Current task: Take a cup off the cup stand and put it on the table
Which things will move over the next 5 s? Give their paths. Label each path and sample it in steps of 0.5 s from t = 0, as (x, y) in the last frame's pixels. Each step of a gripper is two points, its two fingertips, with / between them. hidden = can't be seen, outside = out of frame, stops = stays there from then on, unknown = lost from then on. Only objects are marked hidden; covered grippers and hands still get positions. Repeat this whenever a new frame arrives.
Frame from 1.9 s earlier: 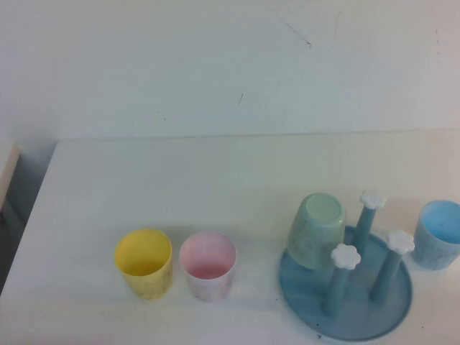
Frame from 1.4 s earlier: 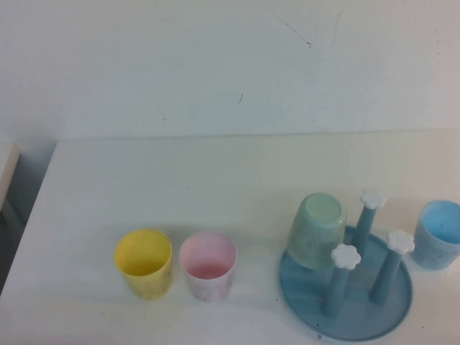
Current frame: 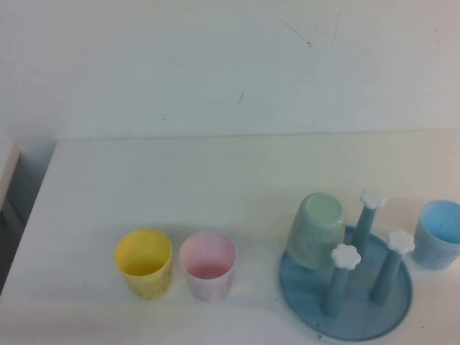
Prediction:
green cup: (316, 231) (316, 231) (316, 231) (316, 231) (316, 231) (316, 231) (316, 231) (316, 231) (318, 226) (339, 189) (403, 121)
robot's left gripper: outside outside outside outside (132, 256)/(132, 256) (273, 219)/(273, 220) (314, 193)/(335, 205) (305, 202)/(353, 227) (308, 205)/(344, 224) (316, 159)/(358, 179) (400, 72)/outside

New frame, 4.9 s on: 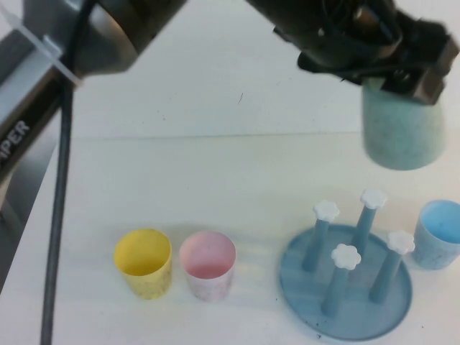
green cup: (403, 121) hidden hidden hidden hidden hidden hidden hidden (451, 266) stops
robot's left gripper: (375, 80)/(433, 93) outside outside outside outside outside (428, 61)/(429, 61) (278, 199)/(278, 199) (190, 257)/(190, 257) (169, 273)/(169, 273) (146, 298)/(146, 298)
robot's right gripper: outside outside outside outside outside outside outside outside (449, 283)/(450, 282) (443, 284)/(444, 283) (433, 294)/(449, 281)

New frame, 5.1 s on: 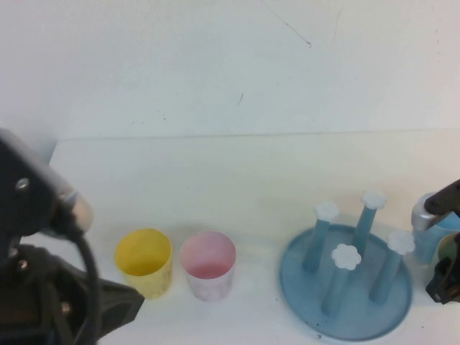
blue cup: (438, 228) (440, 228) (441, 227) (443, 227) (446, 227) stops
robot's left gripper: (139, 301)/(139, 301) outside (79, 333)/(79, 333) (77, 322)/(77, 322) (83, 310)/(83, 310) (82, 310)/(83, 310) (28, 291)/(28, 291) outside outside outside outside
robot's right gripper: (431, 295)/(450, 282) (445, 275)/outside outside outside outside stops

